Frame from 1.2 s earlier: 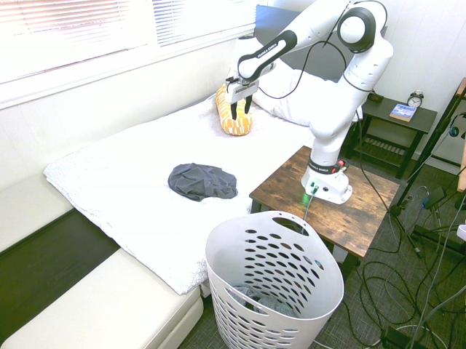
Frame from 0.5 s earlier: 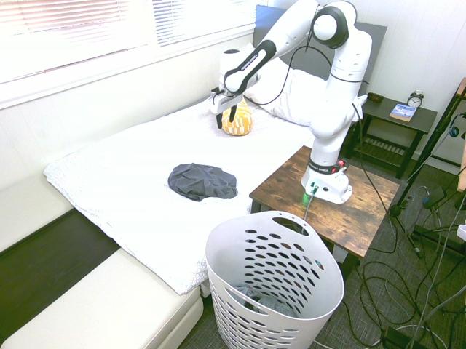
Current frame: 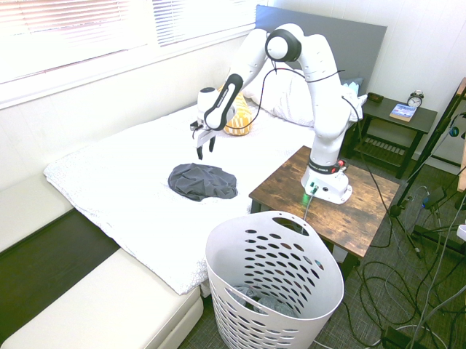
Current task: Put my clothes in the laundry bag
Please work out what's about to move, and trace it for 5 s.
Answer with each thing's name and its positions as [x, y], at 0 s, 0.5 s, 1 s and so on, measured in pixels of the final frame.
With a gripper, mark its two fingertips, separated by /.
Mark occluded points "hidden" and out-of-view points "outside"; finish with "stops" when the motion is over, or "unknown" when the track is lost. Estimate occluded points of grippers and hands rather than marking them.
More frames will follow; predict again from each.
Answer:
dark gray garment: [202, 182] [202, 182] [202, 182] [202, 182] [202, 183] [202, 183] [198, 182] [194, 180] [203, 178] [250, 194] [290, 236]
robot gripper: [201, 159]/[211, 152] [198, 181]/[208, 174] [201, 189]/[211, 181] [202, 189]/[209, 183] [204, 187]/[206, 184] [203, 187]/[205, 185] [196, 178]/[198, 176] [187, 168]/[189, 166] [199, 160]/[200, 158] [252, 175]/[253, 172] [296, 219]/[294, 216]

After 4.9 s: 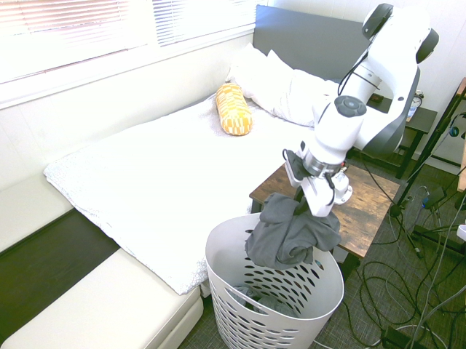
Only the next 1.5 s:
dark gray garment: [291, 233] [288, 245] [276, 279] [267, 303]
robot gripper: [297, 215]/[295, 212] [293, 230]/[291, 227] [270, 223]/[268, 210] [254, 217]/[252, 198]

